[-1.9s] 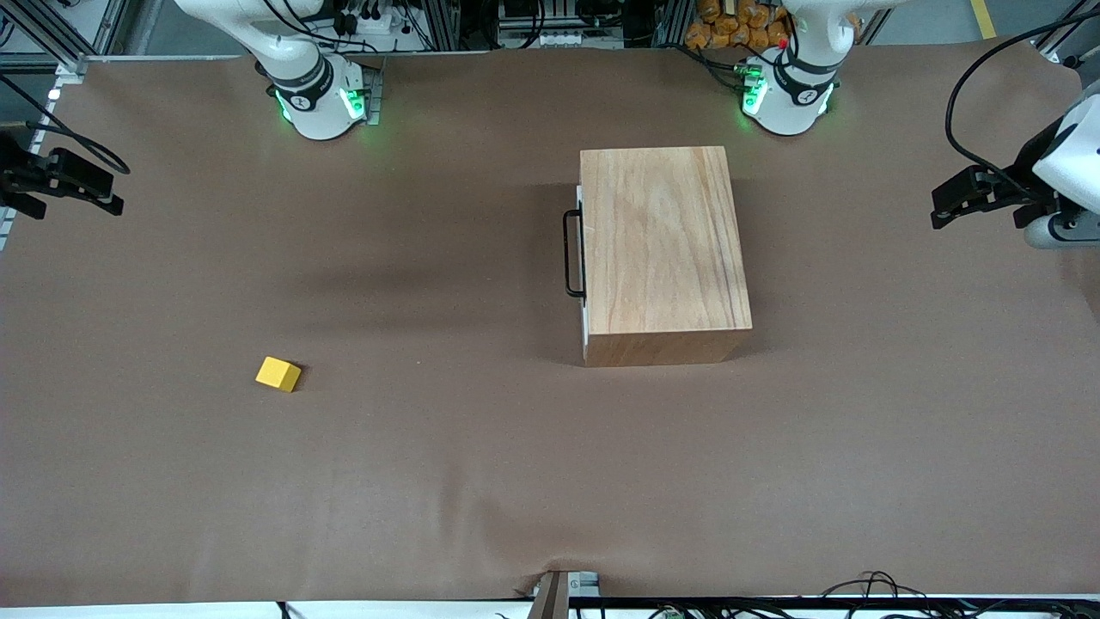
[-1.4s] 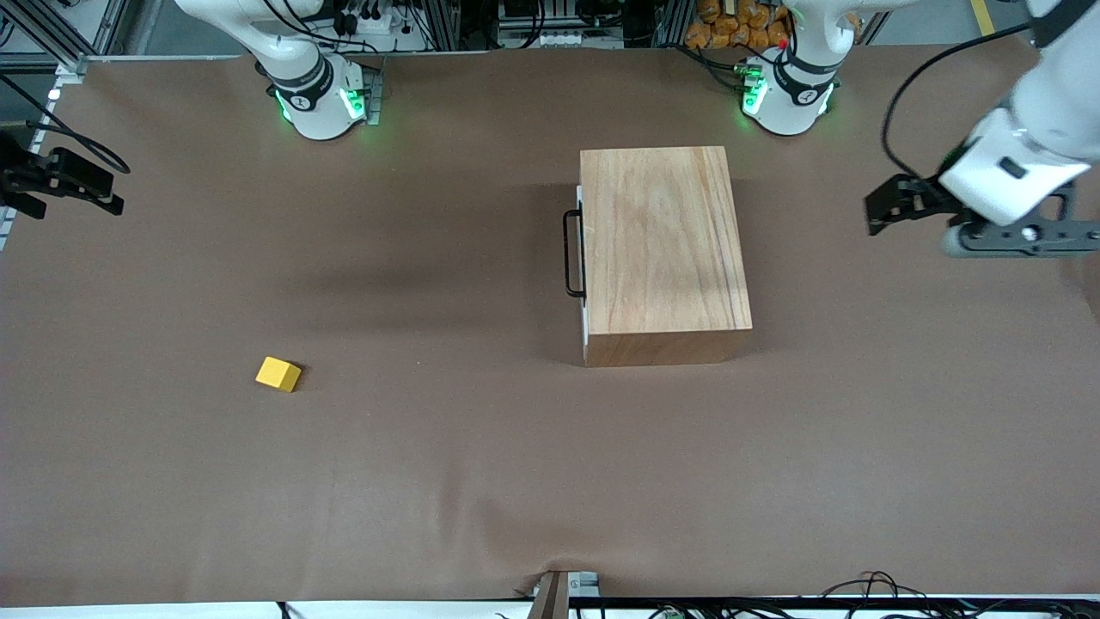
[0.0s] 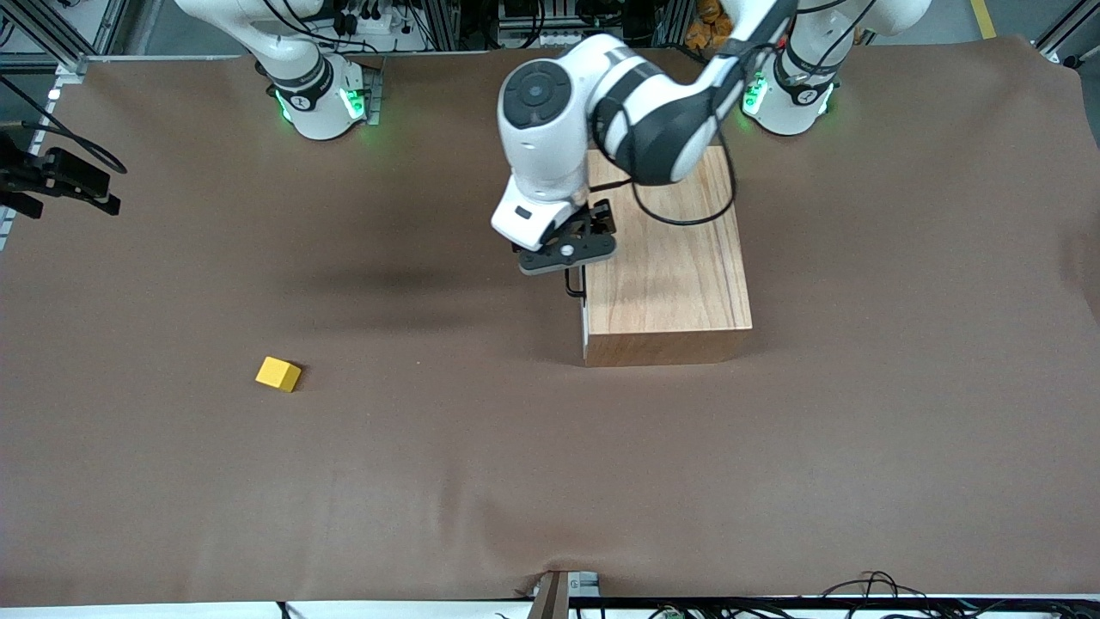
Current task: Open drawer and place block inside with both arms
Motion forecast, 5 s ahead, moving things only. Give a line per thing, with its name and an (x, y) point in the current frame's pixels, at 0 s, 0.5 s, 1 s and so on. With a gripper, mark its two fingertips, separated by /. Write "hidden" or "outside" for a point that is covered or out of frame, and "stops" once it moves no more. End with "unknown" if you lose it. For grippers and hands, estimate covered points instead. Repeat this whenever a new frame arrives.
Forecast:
yellow block: (278, 373) (278, 373) (278, 373) (278, 373) (278, 373) (278, 373) (278, 373) (279, 373) (282, 373) (279, 376) (236, 391)
wooden drawer with black handle: (655, 256) (655, 256) (655, 256) (655, 256) (655, 256) (655, 256) (655, 256) (654, 256) (647, 256) (633, 256) (618, 256)
robot's left gripper: (536, 253)/(591, 241) (495, 239)/(546, 232) (514, 247)/(559, 239) (519, 248)/(563, 239) (524, 247)/(568, 237) (532, 250)/(573, 239) (527, 259)/(570, 248) (525, 259)/(568, 250) (511, 259)/(555, 250) (495, 260)/(541, 252) (479, 259)/(525, 251)
robot's right gripper: (44, 212)/(116, 208) (45, 212)/(116, 208) (45, 214)/(117, 210) (56, 226)/(127, 221) (100, 269)/(165, 262) (153, 307)/(210, 309) (201, 340)/(248, 358) (244, 364)/(284, 384) (263, 364)/(302, 383) (273, 370)/(296, 380) (228, 384)/(255, 388)

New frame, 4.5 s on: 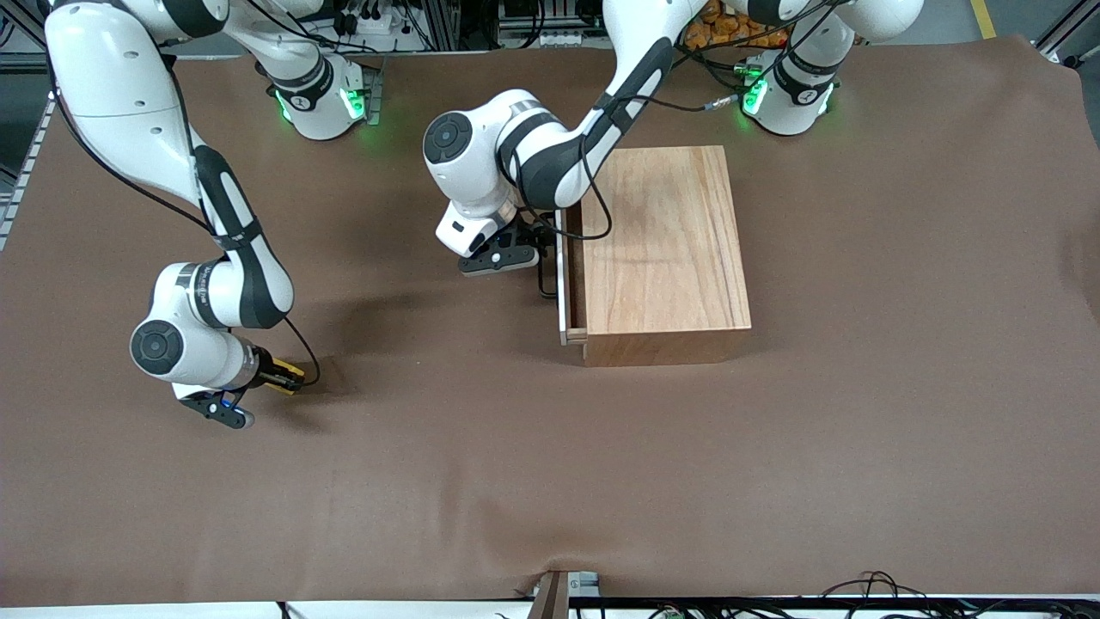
yellow block: (282, 375) (241, 390) (153, 400) (213, 399) (281, 382) (303, 358) (321, 338) (339, 317) (354, 305) (366, 299) hidden
wooden drawer with black handle: (634, 256) (619, 256) (609, 256) (603, 256) (596, 256) (589, 256) (584, 256) stops
robot's left gripper: (496, 260)/(541, 252) (480, 259)/(526, 251) (471, 258)/(517, 249) (465, 257)/(511, 249) (459, 257)/(506, 249) (448, 260)/(495, 252) (446, 261)/(493, 253) (432, 257)/(480, 250) (446, 228)/(499, 220) (560, 227)/(621, 214) (723, 223)/(792, 218)
robot's right gripper: (273, 369)/(296, 380) (233, 383)/(260, 388) (142, 399)/(176, 391) (211, 407)/(243, 389) (276, 383)/(305, 366) (296, 354)/(324, 339) (301, 338)/(329, 323) (331, 312)/(359, 303) (334, 306)/(363, 297) (361, 292)/(390, 287) (448, 252)/(479, 247)

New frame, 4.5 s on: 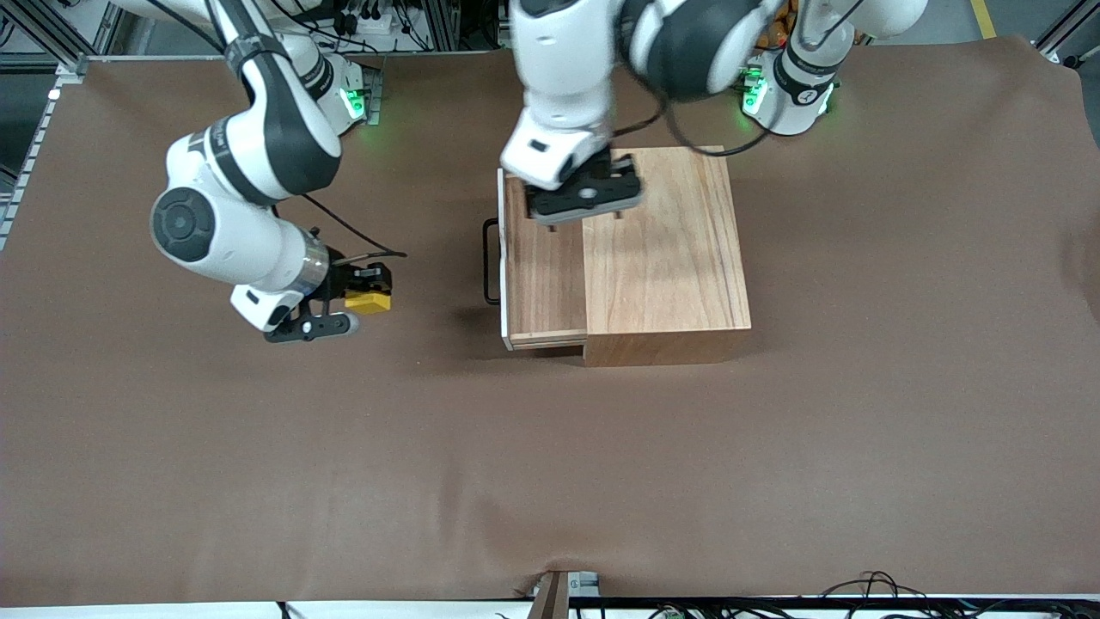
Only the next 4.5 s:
yellow block: (366, 299) hidden hidden hidden hidden (545, 251) stops
robot's left gripper: (550, 226)/(611, 214) (714, 223)/(783, 218) (840, 235)/(914, 234) (928, 242)/(1006, 237) (956, 241)/(1034, 237) (935, 229)/(1011, 227) (912, 220)/(987, 218) (918, 219)/(993, 215) (919, 213)/(995, 209) (930, 208)/(1007, 204)
robot's right gripper: (358, 294)/(387, 289) (443, 255)/(474, 250) (502, 242)/(532, 236) (525, 241)/(554, 236) (512, 245)/(561, 238) (456, 273)/(508, 272) (282, 284)/(339, 279) (114, 235)/(177, 233) (85, 204)/(151, 203) (81, 198)/(147, 197)

